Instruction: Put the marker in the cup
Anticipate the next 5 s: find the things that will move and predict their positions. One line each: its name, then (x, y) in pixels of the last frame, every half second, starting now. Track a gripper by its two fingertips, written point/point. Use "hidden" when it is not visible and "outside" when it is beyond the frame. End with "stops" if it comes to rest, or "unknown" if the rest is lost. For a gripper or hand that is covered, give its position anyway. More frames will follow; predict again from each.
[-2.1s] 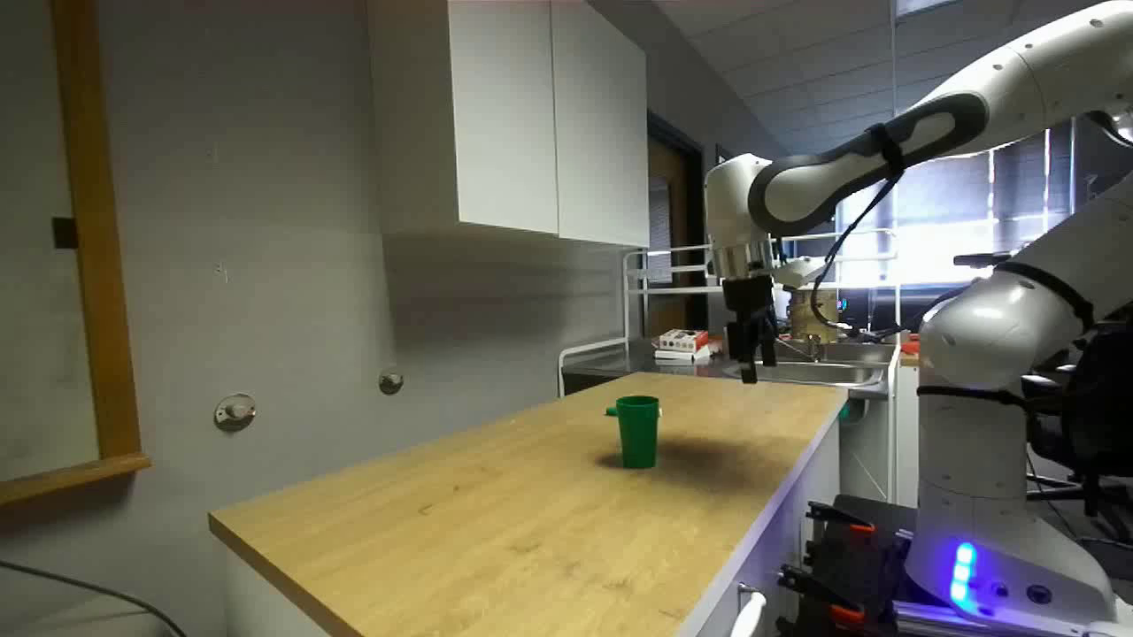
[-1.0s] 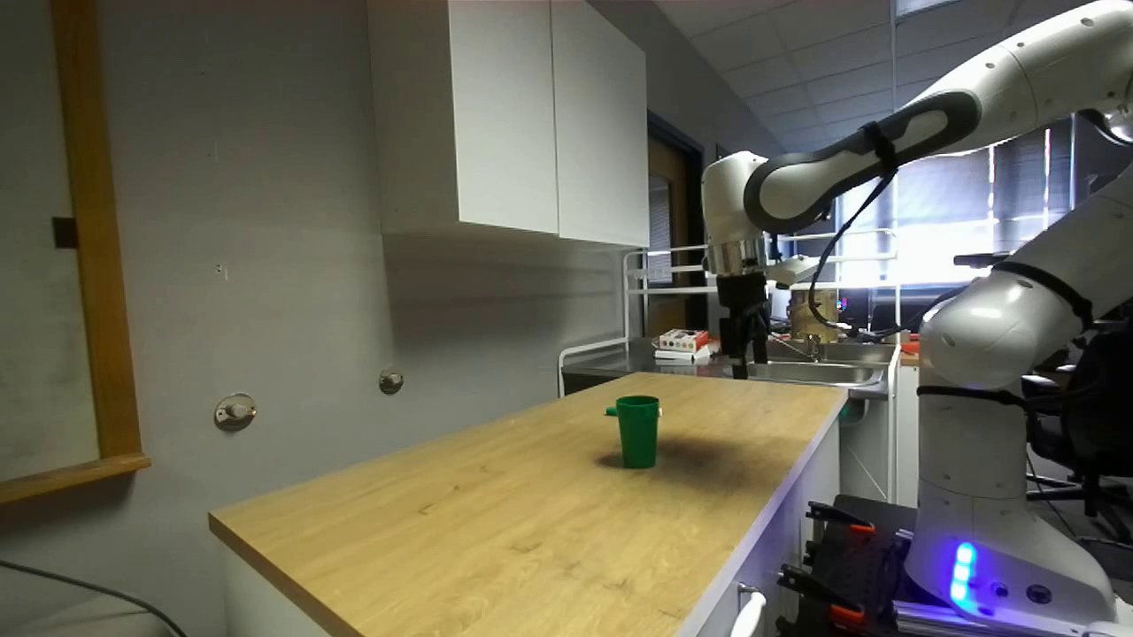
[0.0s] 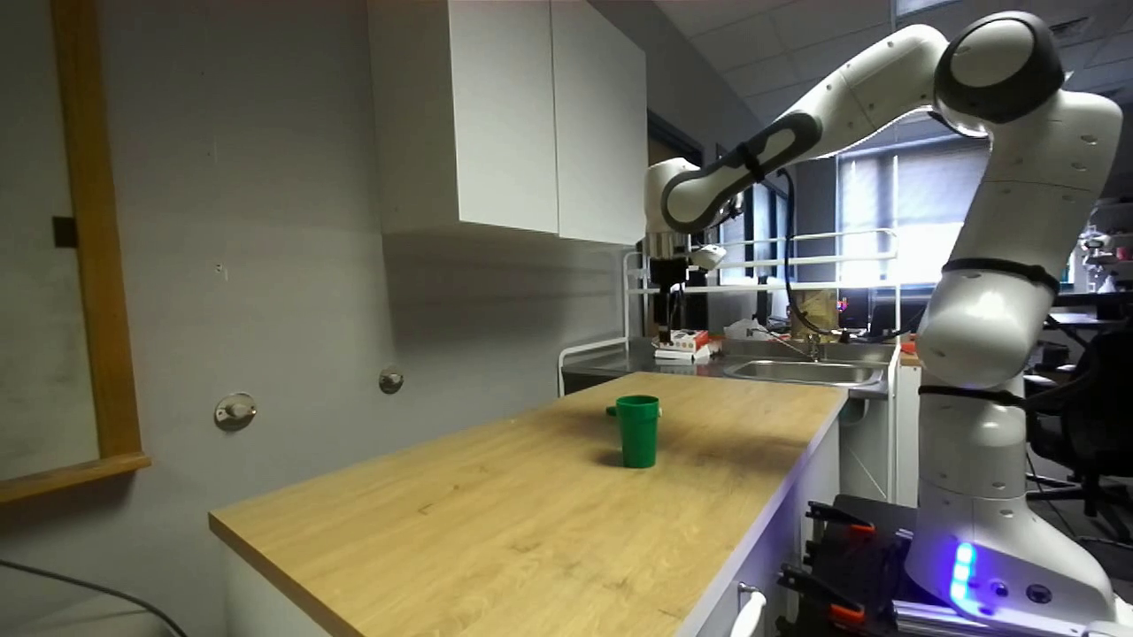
red marker with green cap: (634, 412) (634, 412) (634, 412) (634, 412) (634, 412) (634, 412) (634, 412) (634, 411) (635, 401) (638, 370) (646, 344)
gripper: (676, 328)/(666, 340) (657, 356)/(655, 364) (638, 380)/(639, 388) (637, 396)/(639, 404) (639, 403)/(639, 408) (637, 408)/(638, 411) (635, 407)/(636, 412) (635, 409)/(635, 411) (635, 400)/(634, 402) (642, 366)/(639, 368) (646, 343)/(641, 345)

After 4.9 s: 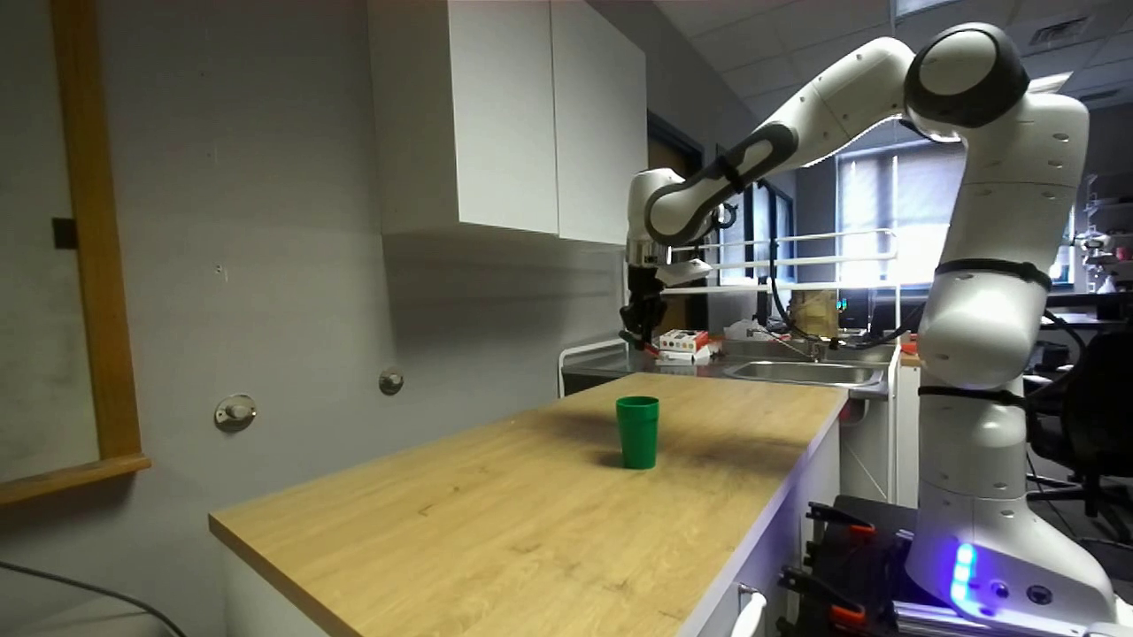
red marker with green cap: (641, 343) (684, 346) (745, 340) (738, 334) (724, 335) (691, 341) (669, 364) (669, 368) (671, 366) (660, 373) (656, 374)
gripper: (645, 345)/(640, 347) (689, 347)/(684, 351) (745, 341)/(744, 345) (737, 336)/(740, 340) (724, 334)/(728, 337) (688, 342)/(691, 345) (670, 363)/(673, 367) (671, 368)/(673, 372) (670, 367)/(672, 370) (662, 371)/(664, 375) (659, 369)/(660, 373)

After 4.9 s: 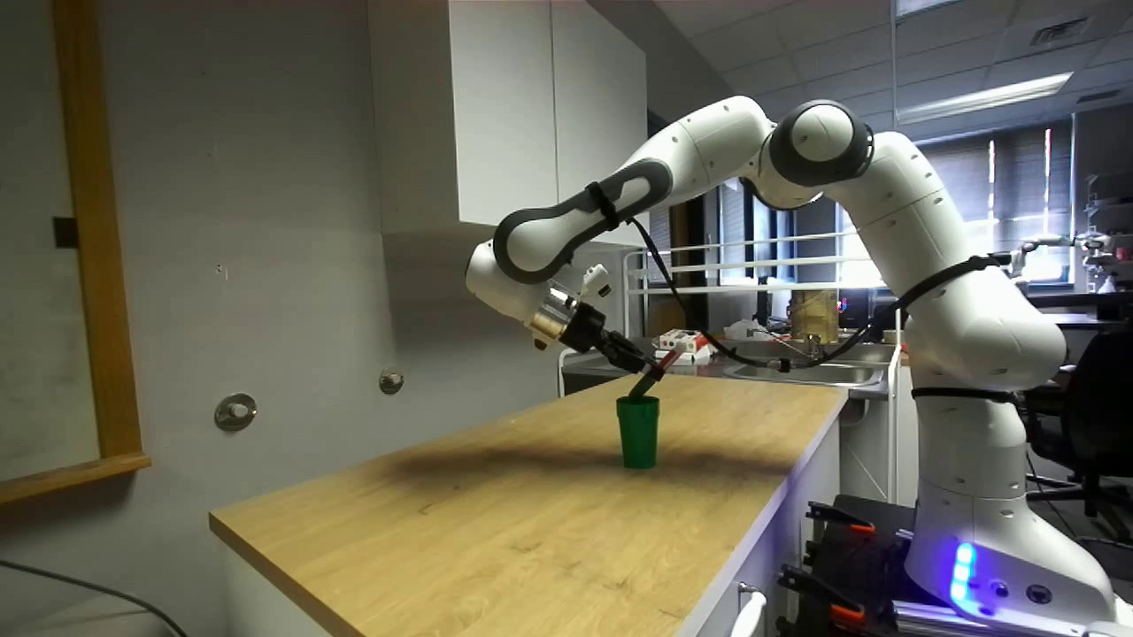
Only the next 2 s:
red marker with green cap: (655, 373) (660, 375) (657, 392) (640, 425) (641, 426)
gripper: (659, 370)/(660, 373) (663, 372)/(664, 376) (665, 378)/(667, 384) (657, 368)/(664, 383) (646, 347)/(652, 365)

